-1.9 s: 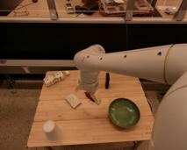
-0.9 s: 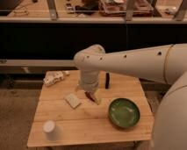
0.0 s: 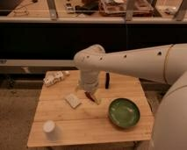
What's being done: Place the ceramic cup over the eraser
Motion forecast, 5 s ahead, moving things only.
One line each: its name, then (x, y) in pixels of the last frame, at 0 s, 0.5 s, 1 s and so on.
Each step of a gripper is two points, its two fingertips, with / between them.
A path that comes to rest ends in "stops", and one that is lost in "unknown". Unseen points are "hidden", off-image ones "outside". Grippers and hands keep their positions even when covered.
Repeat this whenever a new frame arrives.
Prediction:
white ceramic cup: (51, 131) (51, 131) (51, 131) (51, 131) (51, 131) (51, 131) (51, 131) (50, 131) (48, 129) (48, 121) (46, 119)
robot's right gripper: (96, 102)/(76, 91) (96, 102)/(76, 91) (84, 108)/(63, 96) (70, 123)/(49, 110) (65, 133)/(44, 121) (60, 134)/(41, 122) (55, 138)/(36, 126) (48, 138)/(38, 133) (43, 132)/(42, 132) (43, 122)/(42, 122) (40, 123)/(38, 122)

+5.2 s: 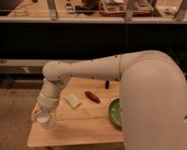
white ceramic cup: (45, 120) (45, 120) (46, 112) (48, 109) (50, 104) (54, 101) (61, 97) (67, 95) (72, 86) (78, 75) (87, 69)
robot's right gripper: (39, 123)/(38, 123) (39, 123)/(38, 123) (40, 114)/(38, 113) (40, 110)/(39, 109) (42, 106)/(41, 105) (46, 103)/(45, 102) (54, 99)/(52, 98) (61, 97)/(59, 95) (62, 94)/(60, 93) (72, 74)/(71, 73) (82, 67)/(81, 65)

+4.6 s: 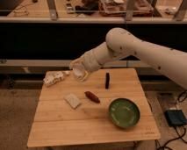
white ceramic cup: (79, 73) (89, 67) (98, 63) (107, 62) (114, 61) (113, 62) (111, 64) (112, 65) (113, 67) (110, 68) (109, 70)
robot's right gripper: (73, 72)/(72, 71) (84, 65)/(84, 64) (91, 60)/(91, 59) (102, 56)/(102, 54) (108, 55)/(108, 54) (108, 54)/(108, 53) (110, 54)/(110, 53) (113, 57)/(114, 56) (113, 56)/(114, 56) (110, 58)/(110, 57) (108, 59)/(108, 59)

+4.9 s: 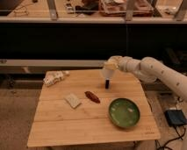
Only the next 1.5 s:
white ceramic cup: (109, 69) (108, 72) (107, 74) (106, 76)
robot's right gripper: (108, 59)/(109, 58) (106, 61)/(107, 60) (103, 66)/(107, 62) (100, 71)/(109, 61)

